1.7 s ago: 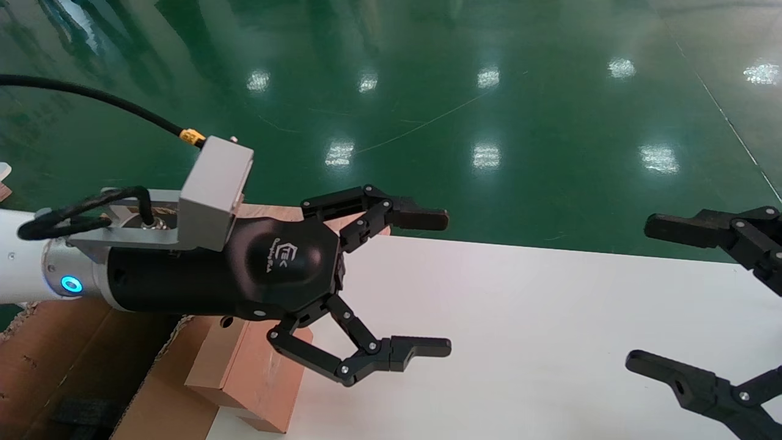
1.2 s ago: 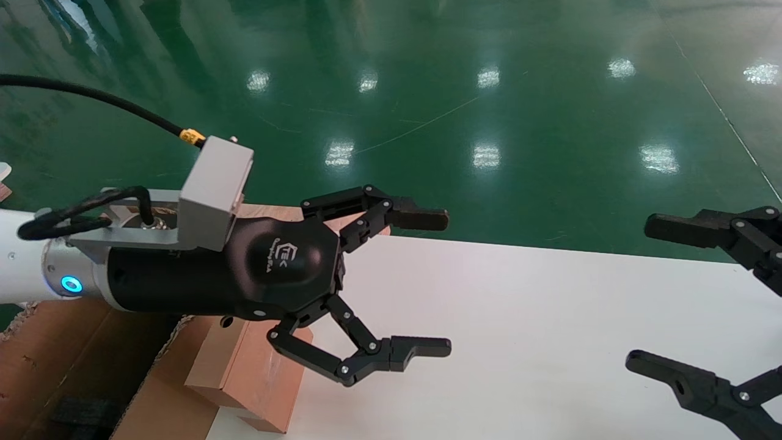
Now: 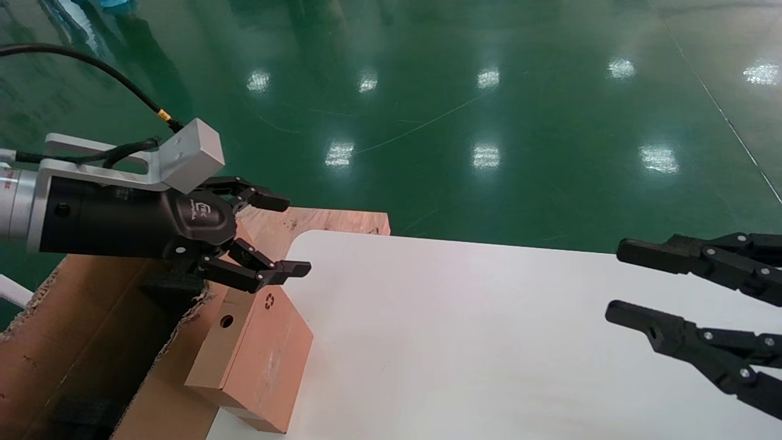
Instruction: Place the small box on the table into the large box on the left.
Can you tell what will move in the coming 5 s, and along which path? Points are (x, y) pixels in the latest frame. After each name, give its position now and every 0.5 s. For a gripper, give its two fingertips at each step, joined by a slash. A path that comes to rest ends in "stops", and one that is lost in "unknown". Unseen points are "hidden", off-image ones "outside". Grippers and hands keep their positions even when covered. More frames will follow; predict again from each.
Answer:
small cardboard box: (250, 352) (250, 352) (250, 352) (250, 352) (249, 353) (249, 353) (249, 353) (249, 353) (249, 353) (248, 354) (259, 331)
left gripper: (288, 204)/(309, 268) (273, 209)/(304, 258) (253, 227)/(288, 266) (226, 265)/(258, 301) (217, 290)/(257, 320) (224, 293)/(265, 322) (223, 308)/(265, 336) (223, 321)/(263, 349) (226, 319)/(262, 343) (227, 321)/(259, 340) (235, 301)/(265, 314)
right gripper: (618, 251)/(607, 312) (615, 265)/(610, 294) (613, 274)/(611, 284) (613, 274)/(611, 284) (613, 274)/(611, 284) (613, 274)/(611, 284) (613, 274)/(611, 284) (614, 270)/(610, 287) (614, 261)/(607, 297) (623, 245)/(610, 320) (638, 229)/(620, 348)

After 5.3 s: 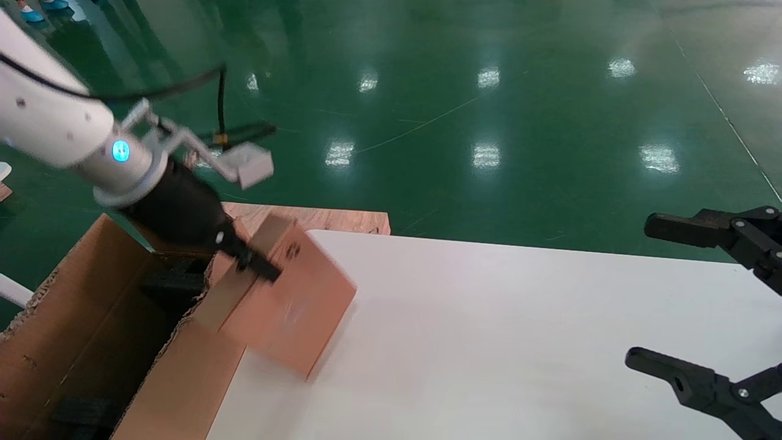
small cardboard box: (276, 296) (203, 103) (74, 168) (76, 265) (95, 286) (111, 289) (122, 294) (116, 319) (118, 305) (103, 331) (90, 336)
left gripper: (249, 264)/(279, 276) (170, 85)/(200, 91) (35, 146)/(63, 151) (54, 232)/(80, 242) (80, 253)/(106, 263) (98, 259)/(125, 268) (110, 266)/(137, 275) (99, 295)/(126, 304) (102, 278)/(129, 288) (94, 304)/(121, 315) (81, 309)/(108, 320)

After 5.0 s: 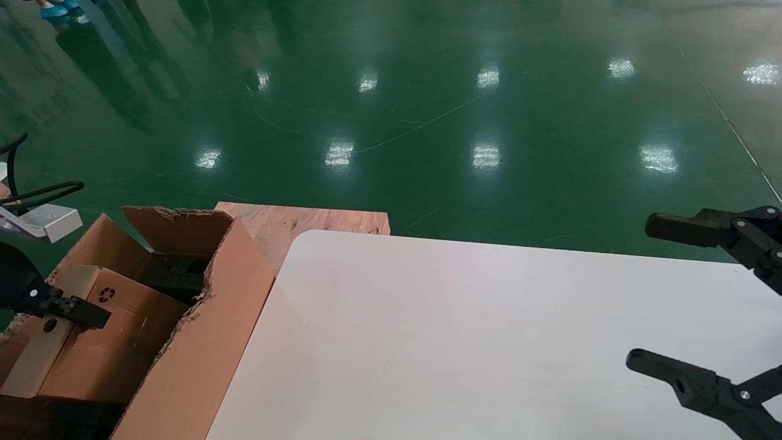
small cardboard box: (90, 336) (77, 346) (67, 344) (57, 349) (52, 355) (65, 348) (81, 344) (105, 354) (130, 365) (149, 373) (149, 373)
left gripper: (81, 309)/(108, 320) (65, 319)/(92, 330) (53, 318)/(79, 329) (40, 324)/(66, 334) (28, 329)/(54, 342) (21, 319)/(52, 348) (31, 305)/(66, 347) (111, 276)/(145, 319) (191, 248)/(225, 290) (273, 229)/(304, 274) (359, 251)/(381, 310)

